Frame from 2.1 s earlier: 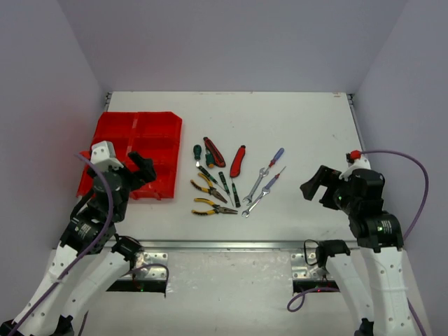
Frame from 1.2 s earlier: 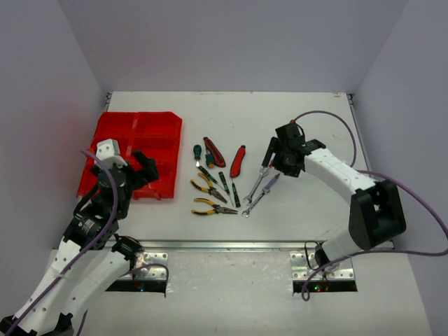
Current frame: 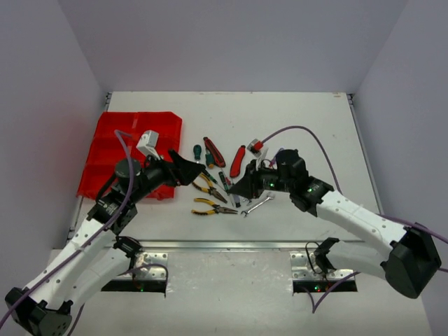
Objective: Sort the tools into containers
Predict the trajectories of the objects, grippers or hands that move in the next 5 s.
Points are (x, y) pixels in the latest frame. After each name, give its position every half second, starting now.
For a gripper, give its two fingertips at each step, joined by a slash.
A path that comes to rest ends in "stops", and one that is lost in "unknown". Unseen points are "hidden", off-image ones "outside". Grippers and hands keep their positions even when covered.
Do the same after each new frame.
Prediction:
blue and red screwdriver: (231, 190) (219, 196) (215, 189) (169, 150) (115, 112) (117, 120) hidden hidden hidden hidden hidden
blue and red screwdriver: (275, 159) (275, 159) hidden hidden (275, 159) (275, 159) (275, 159) (275, 159) (267, 156) (245, 160) (222, 186)
robot's left gripper: (187, 164)/(204, 166) (212, 171)/(217, 173) (214, 173)/(214, 173) (166, 115)/(166, 115) (100, 103)/(100, 103) (110, 111)/(110, 111) (102, 121)/(119, 105) (135, 149)/(156, 139) (144, 167)/(166, 161) (192, 157)/(204, 156) (217, 161)/(220, 162)
robot's right gripper: (230, 190)/(231, 189) (219, 199)/(220, 197) (217, 195)/(218, 193) (233, 186)/(253, 176) (251, 210)/(268, 200) (250, 212)/(267, 202) (248, 189)/(270, 188) (268, 151)/(285, 159) (275, 161)/(277, 162) (226, 179)/(227, 177) (220, 190)/(221, 188)

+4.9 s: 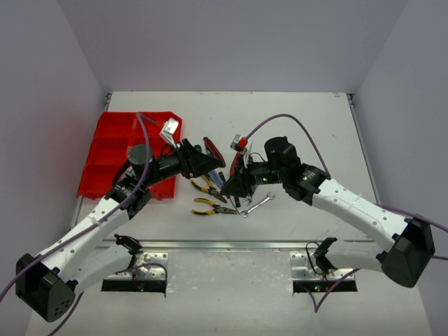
blue and red screwdriver: (222, 186) (223, 186) (221, 181) (225, 180) (225, 179) (151, 110) (98, 102) (109, 116) (112, 127) stops
robot's left gripper: (215, 161)/(221, 162) (215, 160)/(222, 161) (207, 148)/(221, 148) (210, 161)/(223, 161) (220, 160)/(221, 160) (148, 106)/(151, 103) (85, 95)/(87, 93) (106, 117)/(109, 114) (96, 118)/(113, 102) (114, 148)/(136, 136) (117, 163)/(140, 153)
robot's right gripper: (221, 190)/(222, 188) (220, 186)/(221, 184) (221, 184)/(222, 182) (221, 177)/(222, 175) (221, 176)/(222, 174) (238, 172)/(259, 163) (253, 190)/(273, 179) (258, 196)/(278, 185) (249, 199)/(270, 190) (215, 164)/(229, 161) (203, 158)/(211, 156)

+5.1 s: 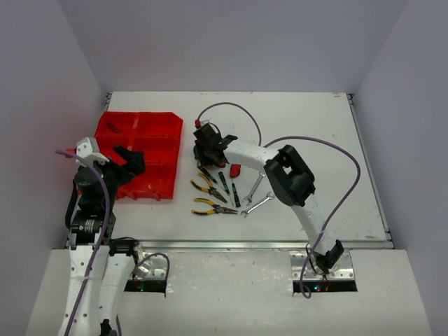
stubby green screwdriver with orange cap: (209, 158) hidden (207, 152) (202, 172) (197, 166) (178, 140) hidden (113, 154) hidden hidden hidden
robot's left gripper: (118, 163)/(142, 153) (126, 162)/(149, 154) (175, 164)/(185, 159) (199, 167)/(201, 167) (201, 163)/(201, 163) (143, 120)/(143, 120) (92, 129)/(92, 129) (99, 154)/(114, 136) (156, 106)/(179, 96) (187, 145)/(207, 144) (196, 151)/(204, 151)
robot's right gripper: (204, 161)/(211, 159) (208, 163)/(215, 161) (209, 167)/(213, 163) (205, 180)/(207, 175) (203, 182)/(206, 174) (222, 173)/(242, 163) (250, 192)/(270, 183) (253, 194)/(272, 185) (250, 198)/(270, 188) stops

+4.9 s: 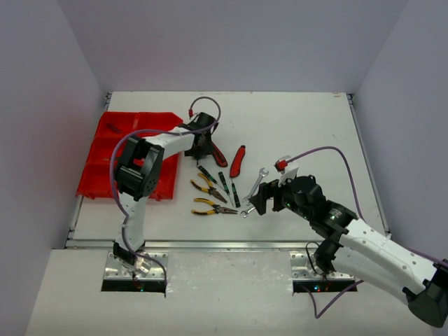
stubby green screwdriver: (197, 154) (191, 142) (99, 133) (104, 146) (108, 156) hidden hidden hidden hidden (108, 156) (108, 156)
thin black and green screwdriver: (235, 192) (235, 192) (235, 192) (235, 192) (235, 192) (235, 192) (235, 192) (236, 190) (229, 186) (214, 187) (205, 189)
robot's left gripper: (194, 152)/(205, 153) (189, 140)/(195, 140) (87, 135)/(91, 130) (105, 156)/(118, 141) (94, 131)/(113, 111) (125, 167)/(148, 158) (132, 164)/(155, 158) (140, 163)/(163, 159) (183, 170)/(194, 170) (201, 189)/(209, 187) (209, 184)/(210, 184)
robot's right gripper: (251, 198)/(271, 189) (251, 199)/(271, 189) (251, 198)/(271, 189) (251, 199)/(271, 190) (250, 201)/(271, 193) (239, 183)/(254, 181) (232, 194)/(239, 192) (238, 197)/(239, 196) (228, 186)/(229, 185) (216, 191)/(217, 190) (207, 192)/(208, 191)

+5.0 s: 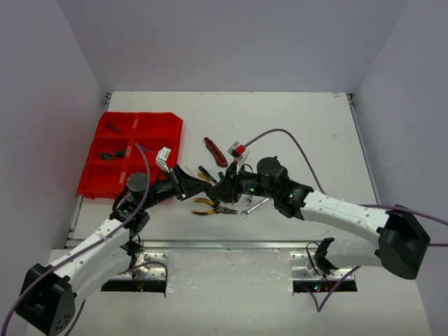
thin black and green screwdriver: (205, 190) (203, 185) hidden (103, 178) hidden hidden hidden hidden (101, 188) stops
thin black and green screwdriver: (225, 186) (225, 186) (225, 186) (225, 186) (225, 186) (224, 186) (224, 186) (228, 185) (208, 188) (185, 179) (138, 153)
robot's left gripper: (209, 185)/(211, 184) (196, 161)/(197, 160) (88, 168)/(89, 167) (96, 177)/(96, 175) (92, 174)/(105, 152) (115, 165)/(136, 153) (129, 166)/(151, 159) (145, 165)/(163, 160) (186, 171)/(193, 170) (200, 171)/(200, 172) (160, 139)/(162, 138)
robot's right gripper: (207, 192)/(208, 191) (206, 198)/(220, 186) (245, 195)/(265, 188) (246, 201)/(266, 192) (238, 203)/(258, 195) (220, 184)/(225, 183) (221, 185)/(222, 184) (227, 177)/(228, 177) (204, 187)/(204, 187) (196, 187)/(196, 187) (200, 188)/(216, 174)

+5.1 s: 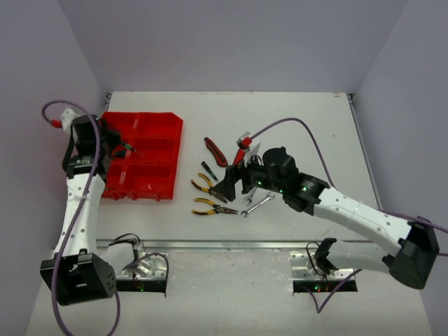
thin black and green screwdriver: (125, 146) (99, 168) (105, 181) (105, 181) hidden hidden (102, 180) stops
thin black and green screwdriver: (211, 174) (211, 174) (211, 174) (211, 174) (212, 174) (212, 172) (208, 163) (199, 176) (155, 166) (99, 160) (91, 173)
robot's left gripper: (112, 136)/(113, 135) (77, 164)/(78, 162) (91, 188)/(103, 167) (92, 154)/(110, 135) (128, 166)/(148, 159) (136, 165)/(156, 159) (173, 175)/(182, 171) (189, 171)/(193, 168) (178, 150)/(179, 149) (84, 172)/(85, 170) (90, 197)/(98, 174)
robot's right gripper: (214, 188)/(230, 173) (234, 198)/(251, 183) (233, 201)/(250, 187) (210, 181)/(223, 174) (213, 174)/(216, 172) (214, 173)/(215, 173) (208, 162)/(209, 162) (195, 179)/(196, 178) (193, 178)/(209, 168) (250, 175)/(273, 172) (251, 174)/(274, 170)

